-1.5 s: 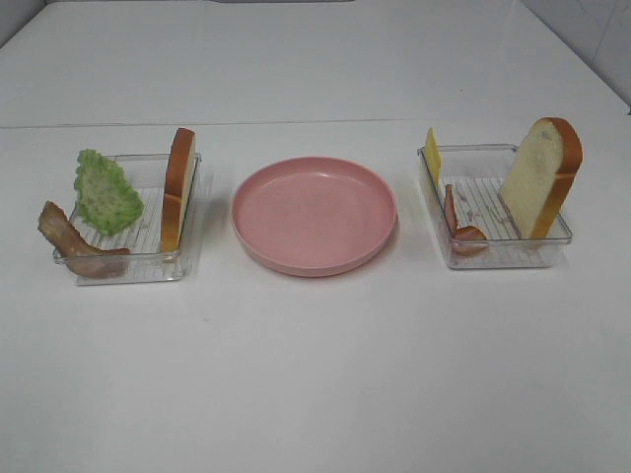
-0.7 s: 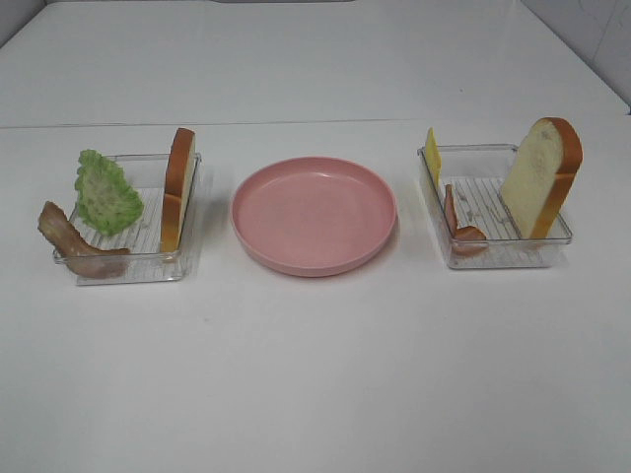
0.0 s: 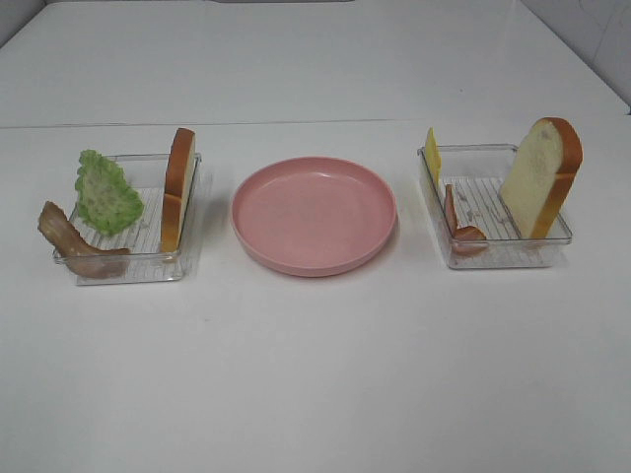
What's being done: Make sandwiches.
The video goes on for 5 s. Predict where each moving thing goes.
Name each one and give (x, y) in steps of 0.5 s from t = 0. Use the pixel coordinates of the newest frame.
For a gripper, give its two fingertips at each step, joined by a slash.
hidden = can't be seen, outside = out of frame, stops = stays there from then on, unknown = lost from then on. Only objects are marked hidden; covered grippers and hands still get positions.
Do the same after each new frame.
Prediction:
white bread slice: (177, 190) (177, 190) (177, 190) (177, 190) (177, 190) (177, 190) (177, 190) (177, 190) (174, 183) (199, 116) (270, 81)
left gripper: outside outside outside outside (35, 98)/(118, 104) (83, 121)/(162, 129) (126, 149)/(197, 158) (137, 167)/(198, 176) (159, 164)/(181, 171) (177, 93)/(200, 100) (234, 59)/(256, 59)

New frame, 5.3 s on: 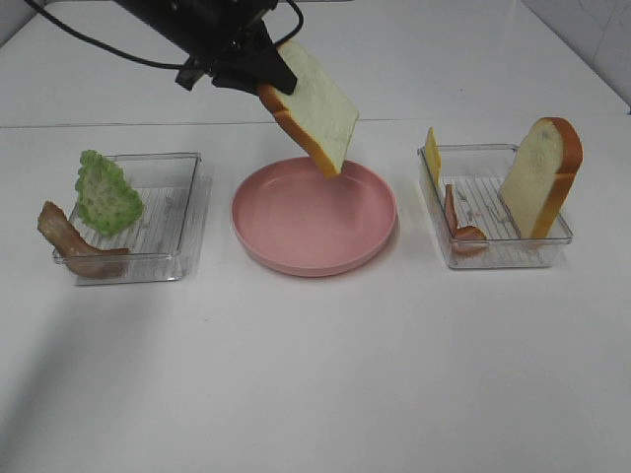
white bread slice: (310, 107) (324, 156) (333, 193) (327, 199) (323, 202) (323, 203) (315, 211) stops
left gripper: (272, 95)/(292, 92) (289, 141)/(308, 138) (295, 178)/(324, 169) (275, 185)/(327, 170) (266, 186)/(317, 185) (262, 178)/(317, 189) (249, 144)/(312, 160) (182, 121)/(250, 132) (94, 101)/(166, 105) (34, 121)/(109, 121) (31, 162)/(97, 163)

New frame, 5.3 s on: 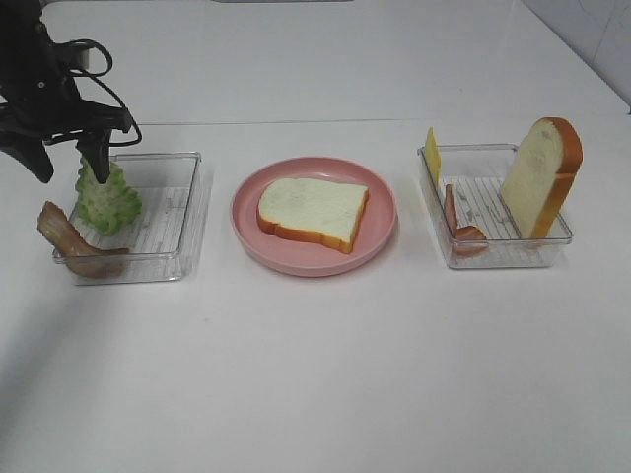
green lettuce leaf: (107, 194) (107, 194) (107, 194) (104, 184) (124, 122) (233, 83) (346, 122) (344, 181) (314, 198) (307, 204) (305, 205)
left gripper: (45, 181)/(103, 182) (59, 186)/(98, 187) (75, 183)/(86, 183) (75, 172)/(85, 173) (105, 110)/(112, 110) (217, 75)/(223, 72) (331, 115)/(338, 110) (325, 172)/(332, 168) (282, 185)/(307, 181) (236, 173)/(286, 174) (164, 144)/(229, 155)

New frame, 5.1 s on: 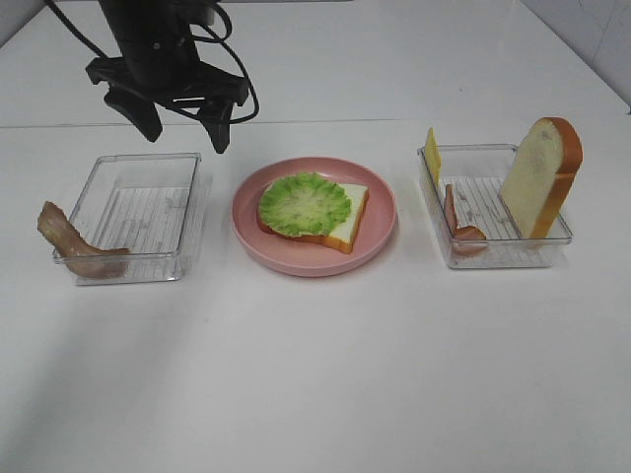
brown bacon strip: (77, 246) (77, 246) (77, 246) (77, 246) (77, 246) (77, 246) (80, 237) (89, 214) (154, 123) (271, 114) (357, 168)
left gripper: (154, 140)/(221, 153) (63, 158)/(138, 164) (1, 202)/(79, 206) (11, 225)/(83, 228) (27, 228)/(87, 230) (37, 232)/(81, 233) (50, 225)/(76, 225) (66, 201)/(76, 199) (139, 110)/(146, 107) (259, 103)/(265, 98) (342, 160)/(348, 154)

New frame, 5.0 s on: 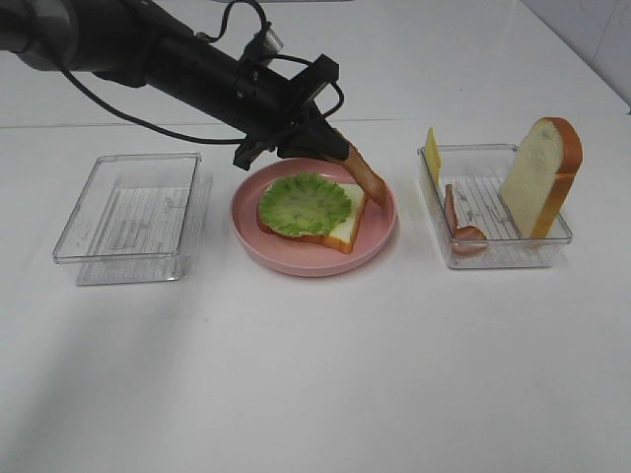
brown bacon strip: (357, 168) (339, 187) (322, 196) (320, 201) stops
left gripper: (342, 160)/(348, 154) (323, 181)/(329, 175) (290, 192)/(297, 187) (240, 151)/(286, 150) (148, 102)/(218, 108) outside outside outside outside outside outside

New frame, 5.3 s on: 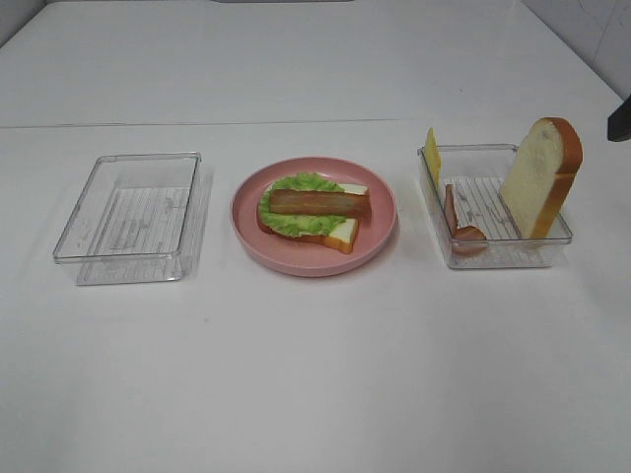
pinkish bacon strip: (460, 226) (460, 226) (460, 226) (460, 226) (460, 226) (462, 226) (466, 214) (443, 157) (389, 138) (325, 147) (261, 155)
right gripper: (610, 138)/(629, 153) (499, 141)/(553, 154) (432, 153)/(501, 163) (433, 177)/(488, 184) (434, 202)/(475, 205) (446, 213)/(465, 211) (455, 202)/(464, 198) (440, 138)/(449, 136) (390, 116)/(398, 116) (326, 124)/(333, 127) (262, 131)/(268, 138)

